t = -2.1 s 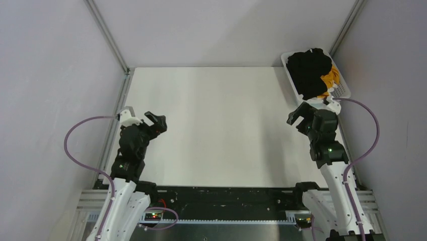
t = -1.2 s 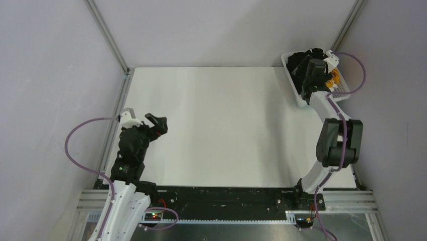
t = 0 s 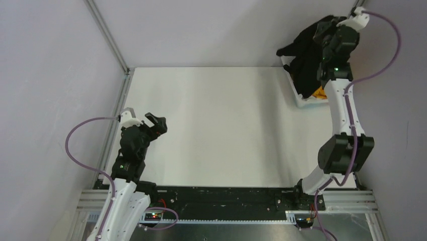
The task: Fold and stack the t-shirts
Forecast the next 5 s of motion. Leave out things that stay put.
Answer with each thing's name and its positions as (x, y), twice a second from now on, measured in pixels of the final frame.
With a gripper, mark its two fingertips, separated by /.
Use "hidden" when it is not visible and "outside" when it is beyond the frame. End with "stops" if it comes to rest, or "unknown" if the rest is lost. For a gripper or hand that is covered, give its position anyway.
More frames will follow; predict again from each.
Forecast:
black t-shirt: (309, 56) (257, 63) (225, 113) (239, 139) (239, 138) (239, 138) (239, 138) (240, 138) (240, 138) (240, 137) (229, 126)
robot's left gripper: (147, 126)/(163, 118) (147, 126)/(162, 117) (158, 132)/(170, 123) (180, 149)/(194, 142) (189, 164)/(206, 164) (194, 155)/(210, 157) (208, 152)/(208, 152) (204, 155)/(204, 155) (204, 156)/(204, 156) (201, 152)/(201, 152) (189, 118)/(189, 118)
robot's right gripper: (321, 23)/(321, 23) (267, 11)/(267, 11) (247, 85)/(247, 85) (265, 106)/(283, 113) (263, 129)/(281, 136) (257, 136)/(275, 140) (258, 139)/(276, 144) (246, 160)/(262, 161) (245, 159)/(252, 160) (259, 153)/(259, 153) (279, 121)/(279, 121)

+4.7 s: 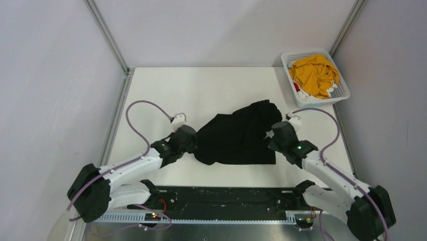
black t-shirt: (239, 136) (222, 119) (217, 117) (212, 84) (212, 76) (216, 104) (220, 119) stops
robot's left gripper: (192, 141)/(192, 141) (174, 96)/(174, 96) (128, 65)/(128, 65) (156, 16)/(156, 16) (143, 48)/(143, 48) (181, 149)/(181, 149) (180, 164)/(197, 160) (182, 139)/(202, 137) (179, 136)/(198, 132) (188, 131)/(204, 125) (190, 124)/(205, 119)
robot's right gripper: (272, 142)/(272, 142) (289, 94)/(289, 94) (316, 64)/(316, 64) (273, 29)/(273, 29) (284, 50)/(284, 50) (274, 130)/(274, 130) (277, 141)/(292, 148) (266, 135)/(285, 140) (213, 167)/(227, 160) (202, 165)/(214, 157) (202, 162)/(214, 150)

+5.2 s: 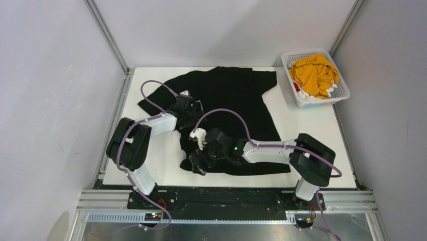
black t-shirt: (220, 120) (220, 122) (220, 126) (219, 139) (219, 140) (217, 138) (212, 134) (209, 129) (209, 128) (209, 128) (213, 125)
robot's left gripper: (190, 124)/(205, 119) (189, 125)/(205, 120) (187, 137)/(202, 131) (195, 161)/(213, 158) (191, 109)/(210, 106) (187, 115)/(203, 110) (163, 128)/(177, 117) (176, 140)/(190, 128) (162, 127)/(176, 113) (177, 119)/(192, 110) (181, 110)/(194, 100)
robot's right gripper: (193, 170)/(203, 156) (193, 181)/(202, 168) (214, 194)/(224, 178) (255, 150)/(273, 154) (266, 159)/(283, 167) (266, 149)/(282, 159) (251, 112)/(266, 117) (248, 88)/(263, 93) (251, 91)/(267, 95) (245, 123)/(261, 128) (259, 111)/(273, 120)

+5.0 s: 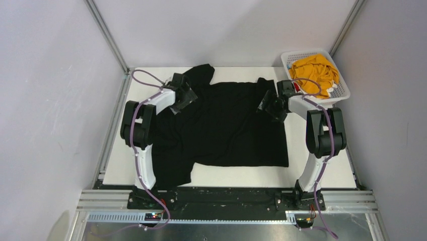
robot's left gripper: (180, 111)/(194, 101) (181, 104)/(193, 93) (171, 121)/(187, 111) (163, 178)/(181, 168) (164, 185)/(178, 177) (171, 177)/(173, 176) (172, 174)/(172, 174) (173, 174)/(173, 174) (178, 179)/(178, 179) (183, 185)/(183, 185) (189, 151)/(189, 151)
robot's right gripper: (258, 111)/(272, 120) (263, 106)/(277, 115) (262, 109)/(279, 116) (267, 128)/(283, 137) (267, 131)/(283, 139) (268, 131)/(284, 140) (278, 150)/(292, 163) (281, 153)/(284, 157) (284, 157)/(284, 157) (287, 161)/(287, 161) (286, 152)/(286, 152)

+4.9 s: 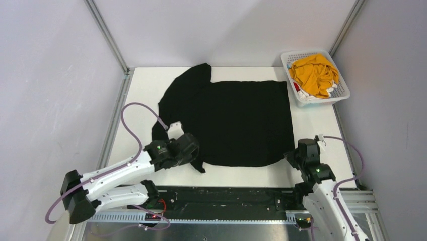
black t-shirt: (219, 123) (222, 113) (223, 110) (223, 109) (223, 109) (223, 109) (221, 121) (223, 135) (221, 142) (219, 146) (219, 146)
robot's left gripper: (189, 156)/(189, 156) (179, 126)/(179, 126) (179, 107)/(179, 107) (175, 97)/(191, 96) (174, 96)/(192, 92) (181, 121)/(198, 116) (177, 136)/(194, 130) (176, 154)/(192, 146) (175, 165)/(189, 155) (170, 166)/(186, 156) (168, 116)/(186, 107)
robot's right gripper: (286, 155)/(286, 155) (287, 134)/(287, 134) (285, 122)/(285, 122) (283, 110)/(287, 114) (270, 106)/(285, 116) (252, 119)/(266, 126) (251, 131)/(266, 138) (255, 154)/(270, 161) (254, 159)/(270, 166) (255, 159)/(271, 165) (264, 135)/(280, 142)

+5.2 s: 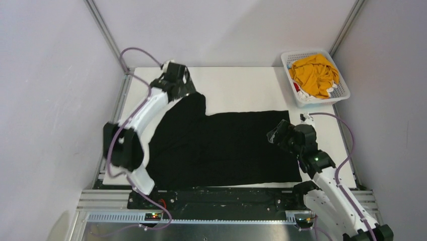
robot's left gripper: (174, 97)/(191, 90) (187, 88)/(202, 84) (188, 93)/(202, 87) (193, 97)/(203, 93) (195, 98)/(195, 98) (195, 98)/(195, 98) (196, 98)/(196, 98) (196, 98)/(196, 98) (197, 97)/(197, 97) (194, 102)/(194, 102) (189, 120)/(189, 120)
robot's right gripper: (268, 134)/(284, 142) (266, 135)/(282, 142) (266, 135)/(281, 142) (266, 135)/(281, 142) (266, 135)/(281, 142) (272, 116)/(289, 125) (273, 106)/(289, 111) (278, 113)/(288, 116) (283, 113)/(283, 113) (281, 112)/(281, 112) (281, 121)/(281, 121)

